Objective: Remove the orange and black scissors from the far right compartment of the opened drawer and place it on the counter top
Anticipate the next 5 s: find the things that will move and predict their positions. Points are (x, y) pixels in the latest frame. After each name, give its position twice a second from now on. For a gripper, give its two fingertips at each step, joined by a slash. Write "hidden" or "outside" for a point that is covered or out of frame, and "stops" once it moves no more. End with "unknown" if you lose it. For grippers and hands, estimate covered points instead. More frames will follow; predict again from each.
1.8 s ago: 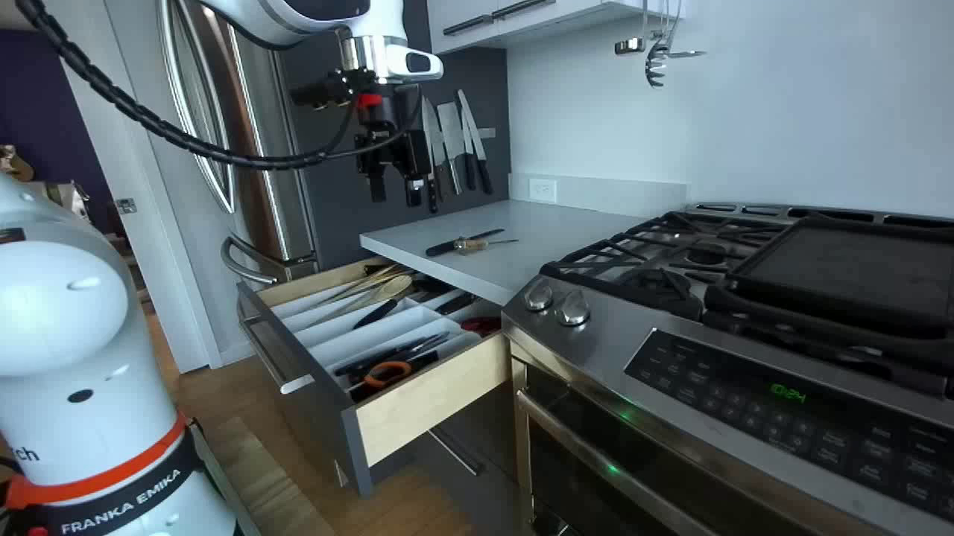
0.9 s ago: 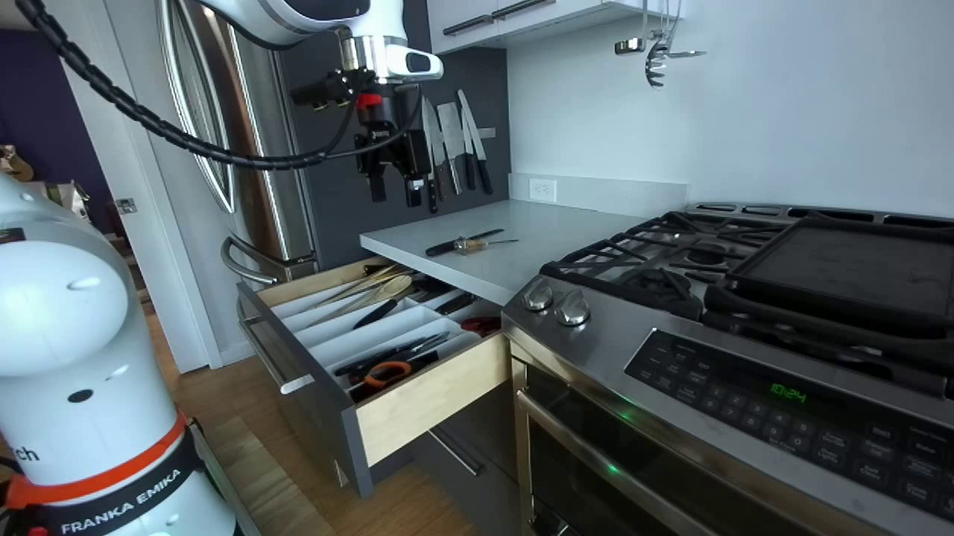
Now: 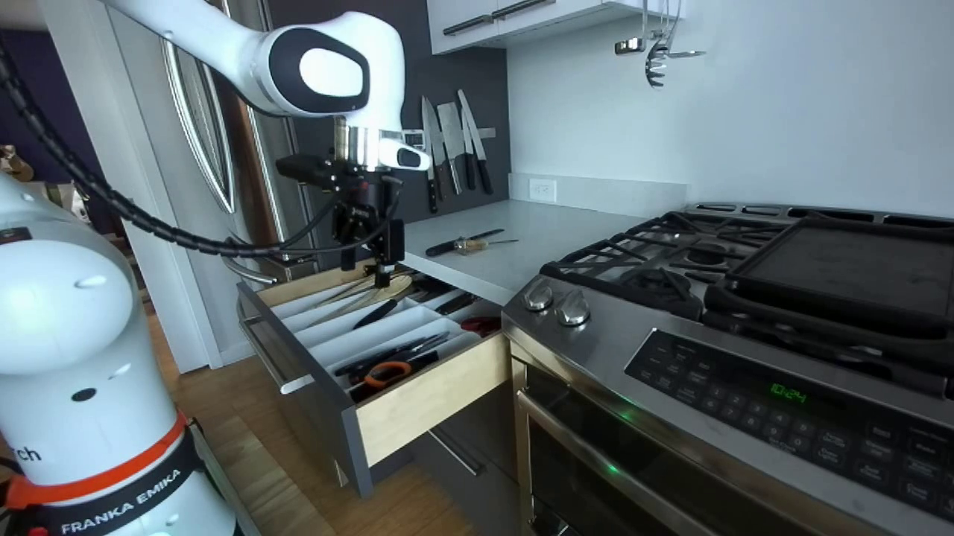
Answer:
gripper: (382, 287)/(350, 271) (384, 319)/(363, 300) (389, 344)/(372, 323) (389, 368)/(373, 345) (397, 386)/(383, 364) (402, 384)/(390, 361) (400, 387)/(391, 367) (397, 390)/(386, 370) (395, 392)/(385, 374) (395, 393)/(386, 380) (383, 399)/(373, 388)

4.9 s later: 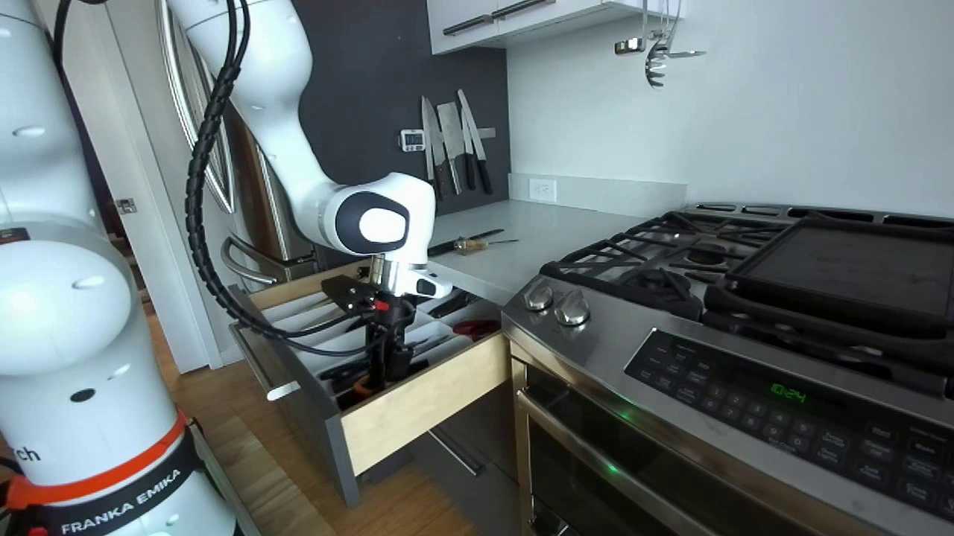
orange and black scissors: (386, 377) (382, 381) (382, 364) (382, 347) (379, 323) (362, 270) (371, 219) (407, 207) (439, 226) (471, 245) (485, 253)
gripper: (384, 399)/(374, 387) (377, 403)/(370, 396) (379, 398)/(373, 391) (372, 365)/(364, 360) (370, 326)/(359, 322) (352, 275)/(338, 271) (356, 224)/(342, 221) (426, 195)/(414, 194) (468, 219)/(458, 221) (477, 249)/(467, 252) (489, 250)/(480, 253)

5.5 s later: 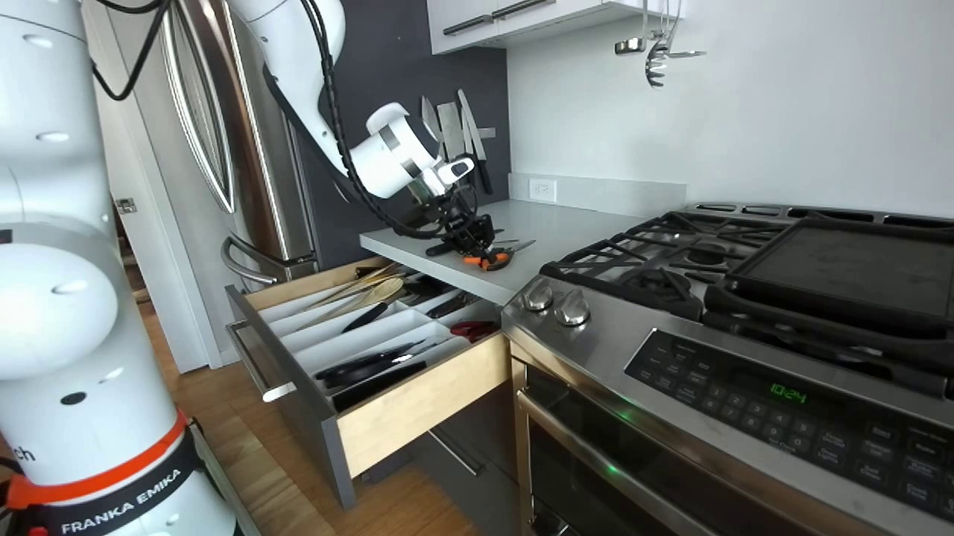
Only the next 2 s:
gripper: (494, 261)/(485, 264) (504, 250)/(483, 257) (499, 242)/(469, 249) (465, 215)/(429, 214) (429, 190)/(387, 185)

